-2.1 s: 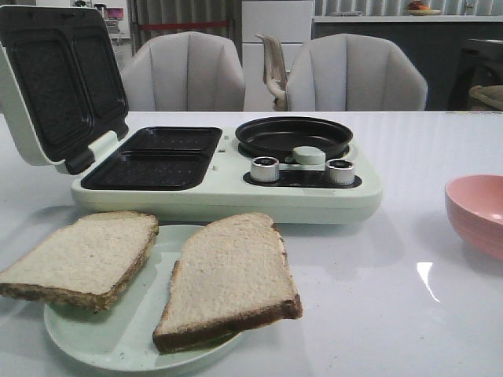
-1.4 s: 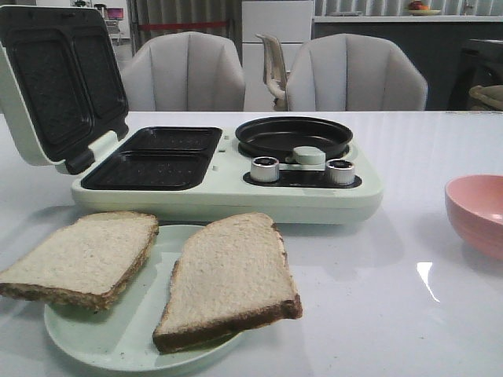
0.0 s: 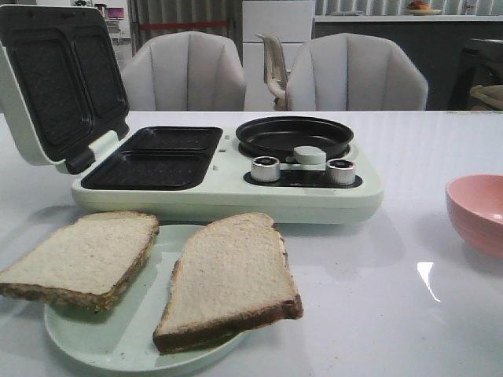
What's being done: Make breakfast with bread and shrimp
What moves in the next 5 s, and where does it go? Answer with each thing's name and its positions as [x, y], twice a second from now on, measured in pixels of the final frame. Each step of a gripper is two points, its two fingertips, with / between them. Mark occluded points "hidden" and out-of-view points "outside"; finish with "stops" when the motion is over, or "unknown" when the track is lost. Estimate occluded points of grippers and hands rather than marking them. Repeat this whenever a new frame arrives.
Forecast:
bread slice with light crust: [83, 259] [83, 259] [83, 259] [83, 259] [83, 259] [83, 259] [87, 232] [94, 196] [100, 160] [138, 36] [179, 44]
robot's left gripper: outside outside outside outside outside [6, 227]/outside [30, 240]/[21, 296] [28, 254]/[25, 277] [3, 165]/[4, 186] outside outside/[112, 8]

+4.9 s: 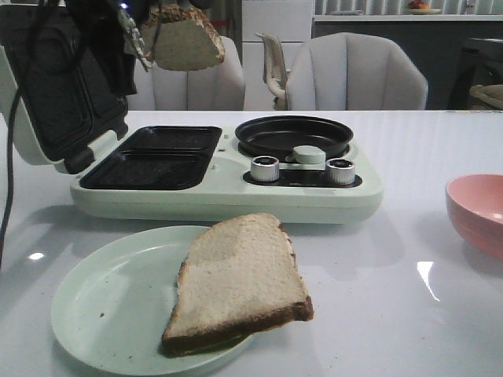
bread slice with light crust: [179, 39] [181, 80] [177, 113] [178, 130] [178, 135] stops
robot's left gripper: outside/[103, 2] [127, 40]/[132, 53] [129, 83]/[132, 95] [127, 80]/[136, 112] [113, 75]/[130, 106] outside outside outside stops
robot's right gripper: outside outside outside outside outside outside outside outside [484, 185]/outside [306, 224]/[356, 252] [273, 249]/[317, 273]

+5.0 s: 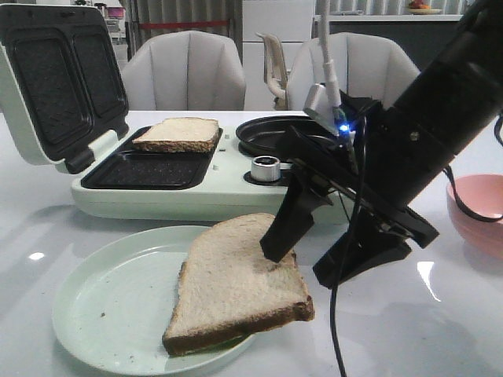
bread slice with dark crust: [238, 284] [238, 284] [239, 281] [231, 205] [183, 108] [143, 110] [140, 147] [141, 155] stops
robot's right gripper: [273, 248]/[317, 272] [251, 273]/[296, 294] [258, 262]/[282, 274] [252, 193]/[276, 207] [193, 65]/[214, 84] [152, 98]/[169, 112] [148, 118]/[180, 142] [218, 88]/[257, 94] [412, 68]/[466, 62] outside outside

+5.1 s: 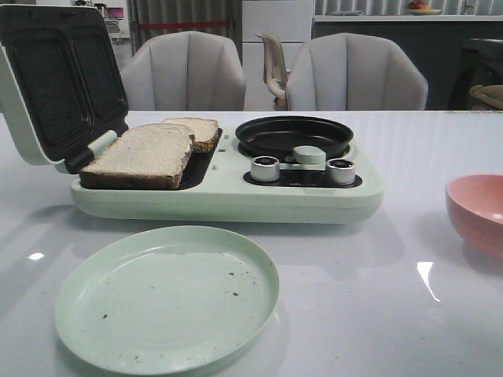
mint sandwich maker lid: [61, 86] [61, 86] [61, 86] [61, 86] [65, 84] [104, 100] [148, 124] [148, 127] stops
robot's left gripper: outside outside outside outside outside [37, 31]/[45, 26] [100, 32]/[108, 27] outside outside outside outside

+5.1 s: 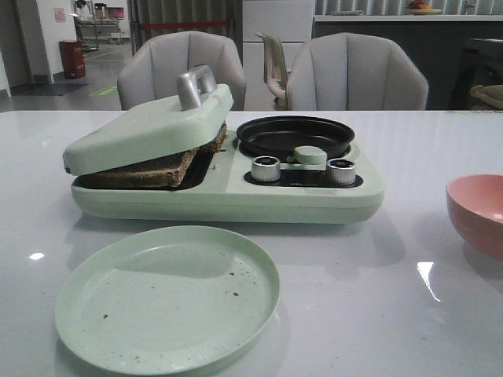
pink bowl: [498, 215] [498, 215] [498, 215] [498, 214] [478, 165] [458, 116] [387, 40] [333, 23] [318, 9] [320, 10] [343, 21]
shrimp: hidden hidden hidden hidden hidden [464, 123] [397, 70] [343, 58] [325, 41] [313, 84] [304, 135]
shrimp: hidden hidden hidden hidden hidden [426, 132] [363, 76] [318, 60] [305, 42] [302, 90] [301, 146]

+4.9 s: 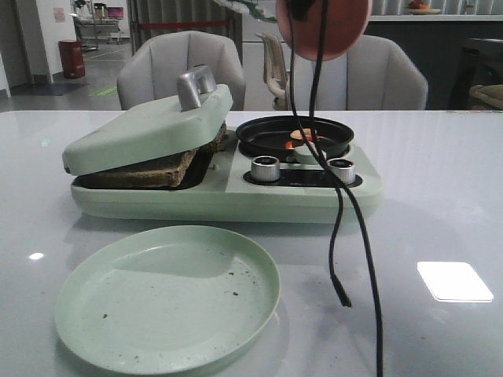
pink bowl: [324, 16] [443, 49] [501, 176] [498, 201] [494, 212] stops

